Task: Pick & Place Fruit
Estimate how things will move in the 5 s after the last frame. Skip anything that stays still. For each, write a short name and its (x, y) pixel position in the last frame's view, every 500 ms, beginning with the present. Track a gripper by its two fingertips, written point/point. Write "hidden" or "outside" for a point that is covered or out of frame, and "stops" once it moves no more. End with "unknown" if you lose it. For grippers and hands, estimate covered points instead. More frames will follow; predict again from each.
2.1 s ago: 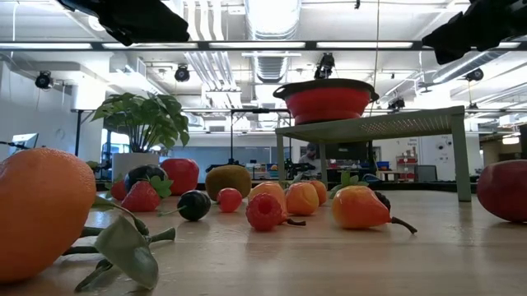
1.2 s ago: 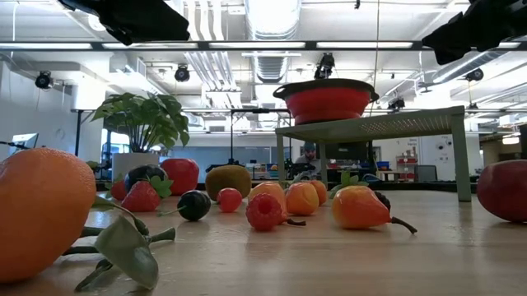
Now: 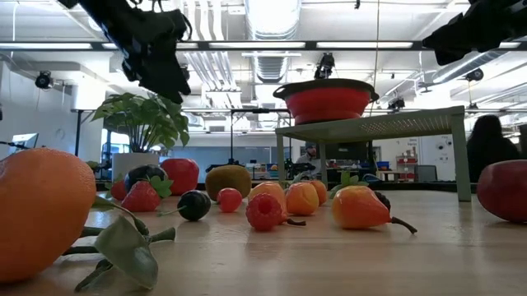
robot's left gripper: (181, 101)/(189, 93) (178, 132)/(186, 130) (190, 127)/(195, 127) (187, 139)/(192, 142) (182, 141)/(186, 144) (178, 148)/(180, 151) (178, 157)/(179, 161) (181, 168)/(181, 172) (180, 168)/(182, 172) stops

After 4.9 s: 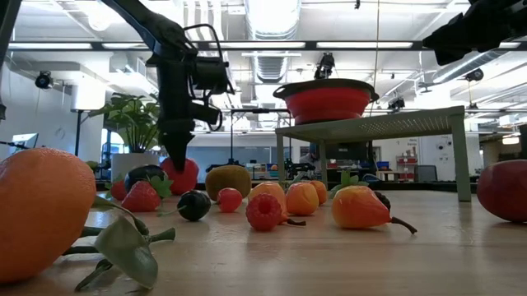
red apple: (179, 176) (182, 175) (184, 175) (186, 161) (202, 116) (246, 62) (284, 49) (300, 60) (303, 69) (303, 73) (301, 76)
robot's left gripper: (179, 163)/(180, 169) (184, 165)/(187, 171) (182, 170)/(186, 177) (175, 168)/(177, 174) (204, 116)/(209, 110) (253, 51)/(261, 38) (282, 49)/(292, 38) (296, 60)/(307, 53) (300, 70)/(310, 64) (299, 71)/(310, 65) (297, 73)/(308, 70)

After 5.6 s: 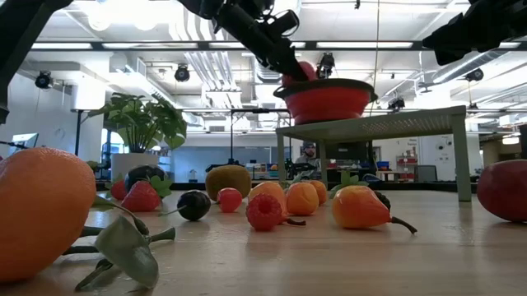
robot's left gripper: (297, 74)/(304, 76) (296, 74)/(304, 76) (299, 73)/(306, 74) (296, 78)/(303, 77) (304, 66)/(308, 63) (295, 42)/(297, 33) (235, 53)/(234, 29) (209, 61)/(208, 38) (192, 93)/(190, 71) (187, 101)/(186, 81) (179, 108)/(175, 90)

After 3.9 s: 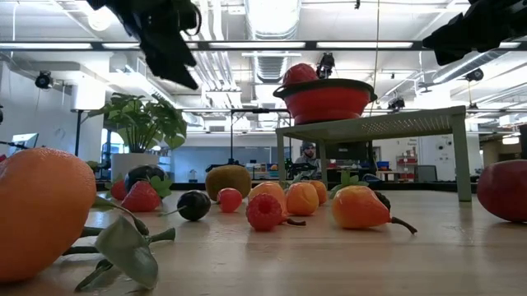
robot's left gripper: (195, 87)/(194, 65) (187, 100)/(186, 79) (184, 106)/(180, 87) (161, 133)/(152, 120) (167, 127)/(157, 114) (169, 122)/(157, 107) (167, 130)/(154, 116) (155, 154)/(135, 145) (157, 171)/(134, 168) (158, 180)/(135, 182) (164, 195)/(138, 200)
robot's right gripper: (424, 44)/(424, 44) (424, 44)/(424, 44) (423, 46)/(423, 46) (419, 51)/(419, 51) (419, 51)/(419, 51) (418, 52)/(418, 52) (411, 59)/(405, 70) (425, 26)/(409, 47) outside/(407, 25) outside outside

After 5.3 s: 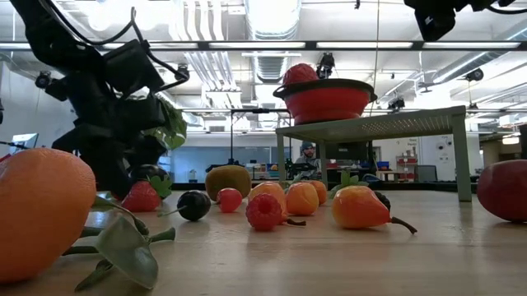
dark plum: (149, 183) (152, 182) (187, 143) (231, 58) (236, 38) (241, 17) (244, 4) (244, 3) (249, 6) (273, 15) (314, 22)
robot's left gripper: (157, 194)/(134, 199) (164, 190)/(144, 194) (196, 156)/(184, 148) (238, 81)/(234, 47) (251, 57)/(249, 16) (254, 34)/outside (253, 23)/outside (254, 20)/outside (255, 20)/outside (254, 32)/outside (255, 31)/outside
robot's right gripper: outside outside/(406, 1) outside/(405, 1) (361, 12)/(349, 20) (297, 9)/outside (249, 9)/outside (239, 15)/outside (234, 14)/(242, 6) (236, 16)/(243, 8) (275, 29)/(277, 21) (327, 21)/(331, 18)

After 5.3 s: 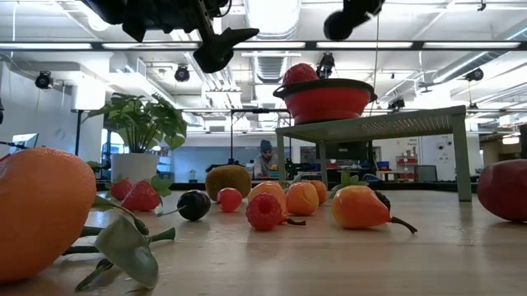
dark plum: (338, 26) (334, 61) (332, 81) (331, 86) hidden hidden hidden hidden hidden hidden hidden
robot's left gripper: (255, 31)/outside (255, 31)/outside (252, 38)/outside (252, 37)/outside (252, 37)/outside (250, 45)/outside (237, 87)/(226, 62) (219, 95)/(221, 90) (210, 154)/(236, 149) (208, 180)/(241, 178) (205, 185)/(238, 182)
robot's right gripper: (331, 38)/(335, 37) (327, 75)/(332, 76) (323, 98)/(328, 97) (323, 97)/(328, 96) (327, 91)/(334, 90) (336, 57)/(348, 64) (349, 36)/(353, 51) (365, 44)/(373, 53) (367, 45)/(375, 54) (368, 48)/(375, 56) (371, 59)/(377, 65)

